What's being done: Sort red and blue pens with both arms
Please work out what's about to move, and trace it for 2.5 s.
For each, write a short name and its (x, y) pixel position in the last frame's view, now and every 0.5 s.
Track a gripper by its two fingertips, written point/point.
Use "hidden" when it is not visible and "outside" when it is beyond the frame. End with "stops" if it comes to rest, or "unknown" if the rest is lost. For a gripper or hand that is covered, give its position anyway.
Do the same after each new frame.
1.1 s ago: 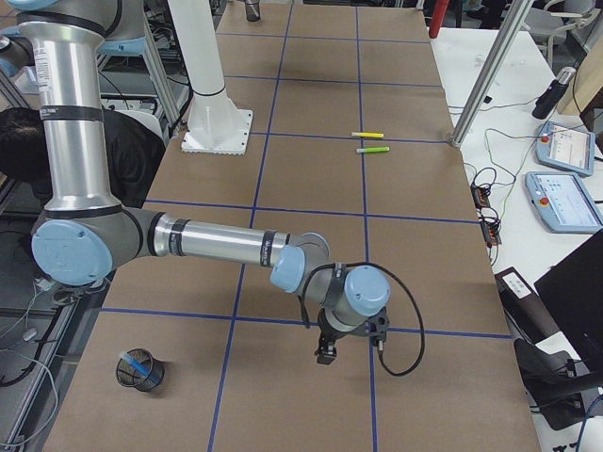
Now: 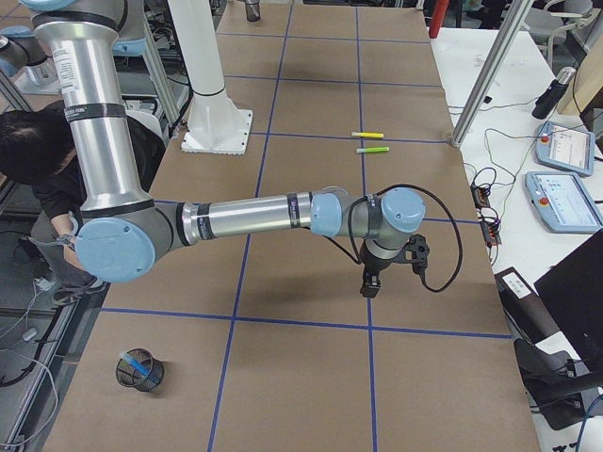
robot's right gripper: (363, 261)/(363, 292) (339, 285)/(336, 317) (336, 290)/(332, 323) (335, 292)/(331, 326) (329, 299)/(324, 333) (320, 302)/(313, 336)

